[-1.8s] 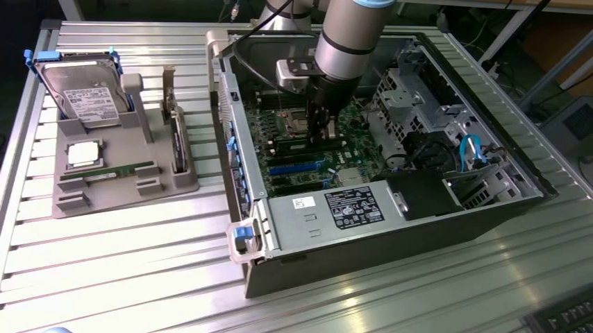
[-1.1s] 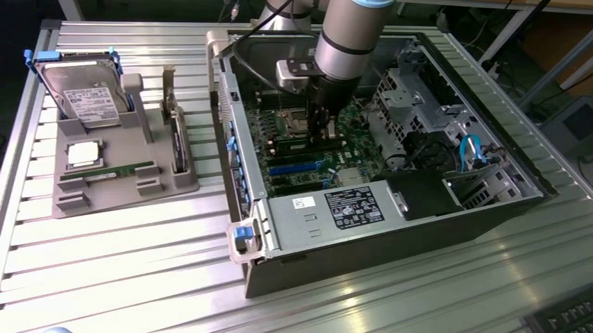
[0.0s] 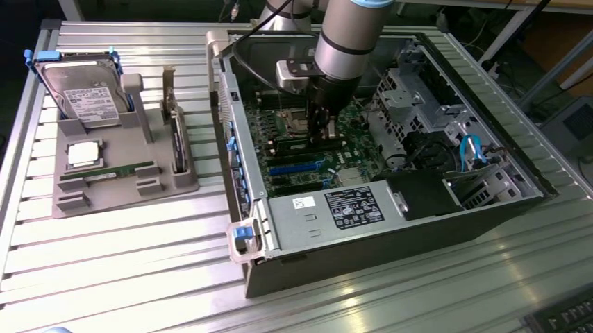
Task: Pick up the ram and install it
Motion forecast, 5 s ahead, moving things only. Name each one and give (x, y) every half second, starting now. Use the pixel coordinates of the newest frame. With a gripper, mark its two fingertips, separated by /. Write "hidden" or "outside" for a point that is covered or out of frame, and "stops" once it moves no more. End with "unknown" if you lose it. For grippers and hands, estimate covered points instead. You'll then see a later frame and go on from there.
black robot gripper: (311, 145)/(311, 142) (312, 148)/(311, 139) (313, 148)/(311, 136) (315, 144)/(312, 131) (317, 136)/(314, 123) (319, 131)/(316, 119) (320, 129)/(317, 116) (319, 126)/(317, 119) (318, 124)/(318, 121) (319, 124)/(319, 121) (325, 123)/(325, 120)

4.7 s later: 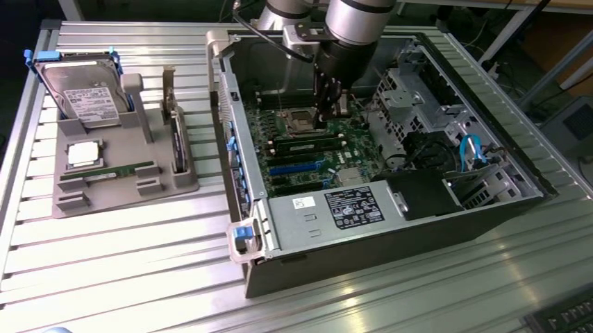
black robot gripper: (319, 124)/(319, 121) (330, 123)/(330, 120) (340, 123)/(340, 120) (343, 126)/(343, 124) (344, 130)/(344, 127) (342, 132)/(342, 130) (341, 134)/(341, 131) stops

